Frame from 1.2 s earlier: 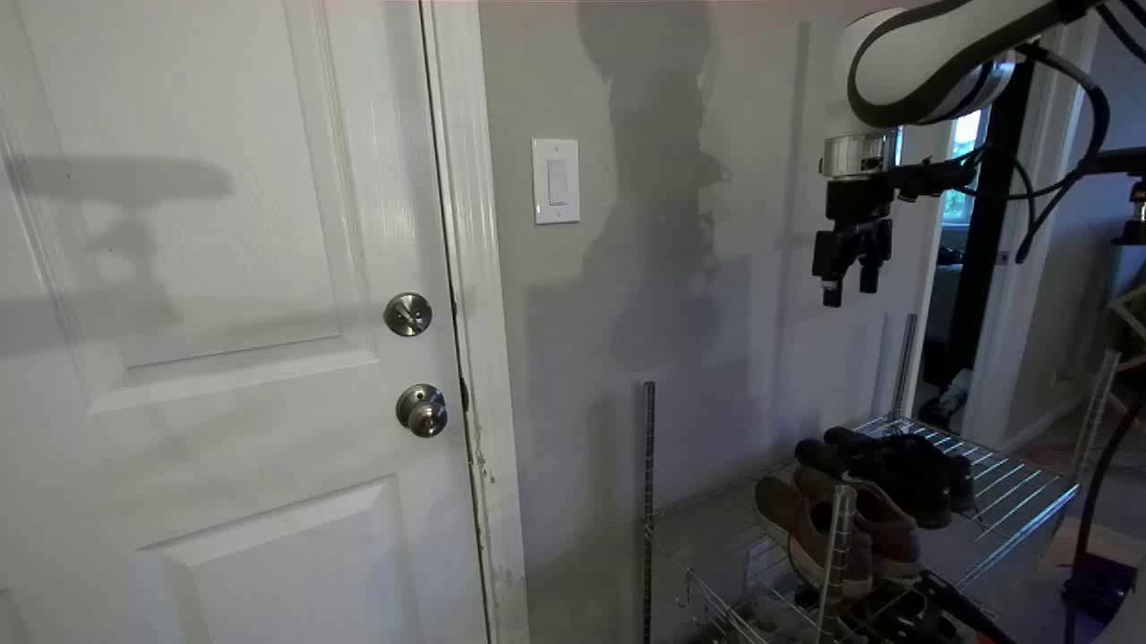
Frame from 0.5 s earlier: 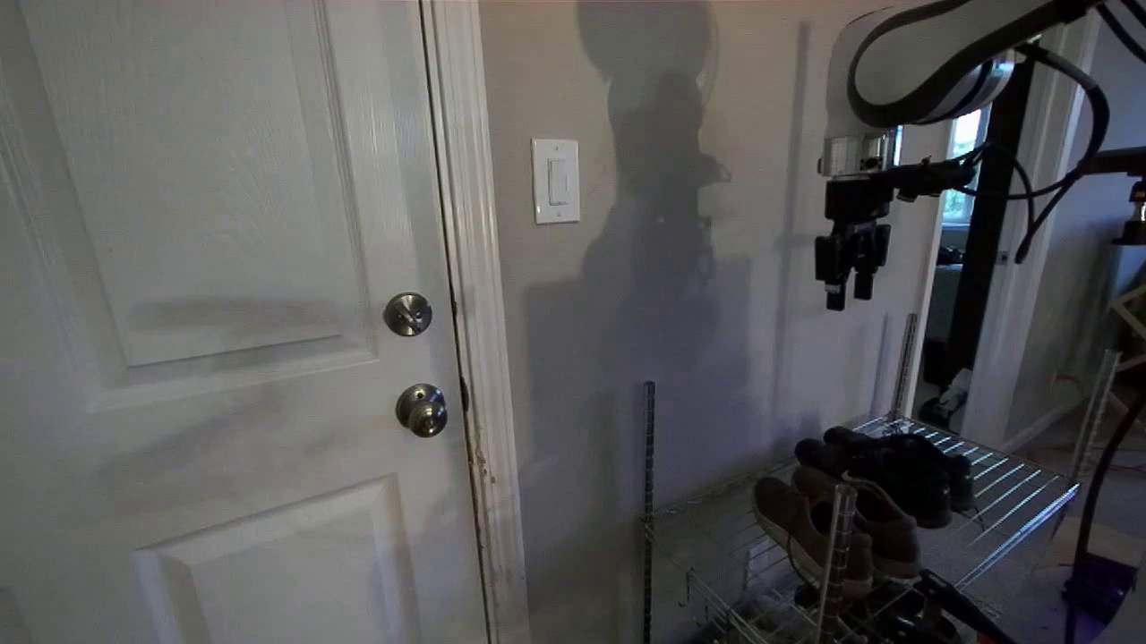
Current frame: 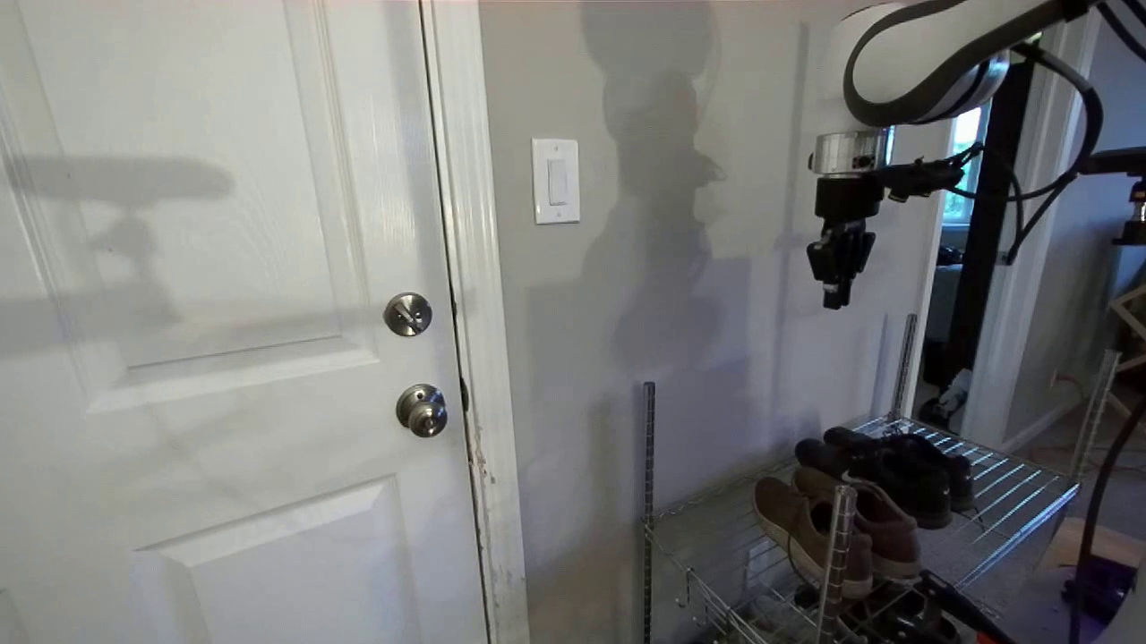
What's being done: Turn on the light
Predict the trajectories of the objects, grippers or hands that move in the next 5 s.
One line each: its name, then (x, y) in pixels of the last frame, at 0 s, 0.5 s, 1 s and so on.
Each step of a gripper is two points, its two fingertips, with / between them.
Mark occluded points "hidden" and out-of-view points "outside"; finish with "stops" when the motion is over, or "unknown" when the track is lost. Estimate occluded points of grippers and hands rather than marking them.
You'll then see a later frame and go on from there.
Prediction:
gripper: (841, 304)/(833, 307) (815, 299)/(814, 300) (788, 300)/(786, 301) (762, 288)/(761, 289) (737, 283)/(736, 284) (702, 285)/(702, 286) (657, 266)/(656, 267) (617, 244)/(616, 246) (597, 212)/(596, 214) (599, 206)/(596, 211) (601, 203)/(594, 213)

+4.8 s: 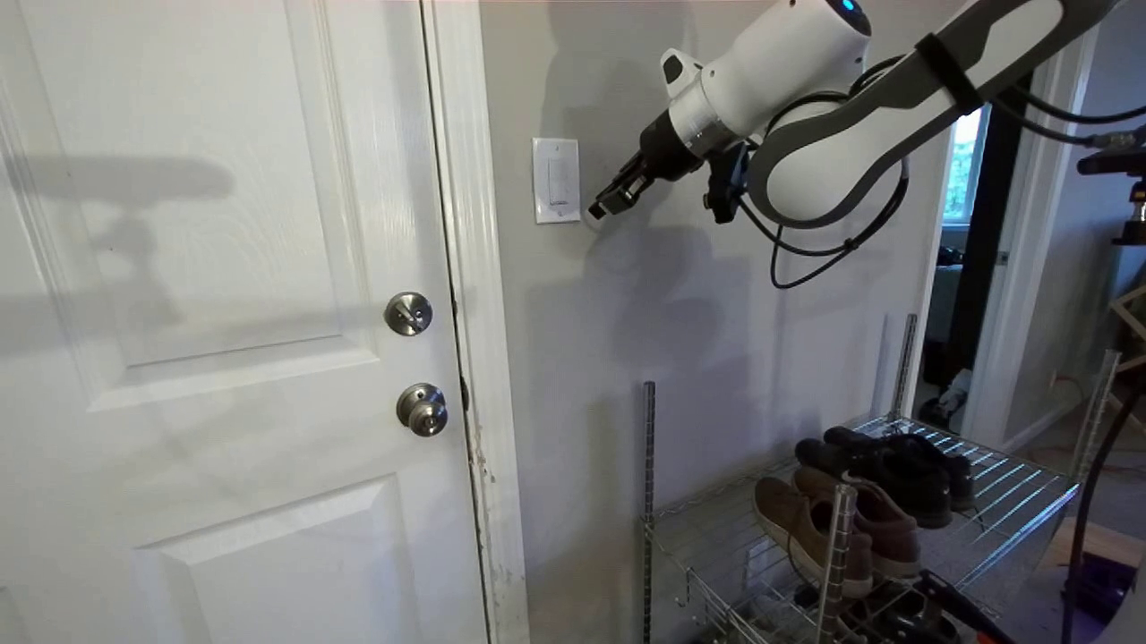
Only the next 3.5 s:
gripper: (601, 203)/(594, 213) (600, 203)/(593, 214) (573, 207)/(571, 210) (563, 177)/(562, 179) (559, 169)/(558, 170) stops

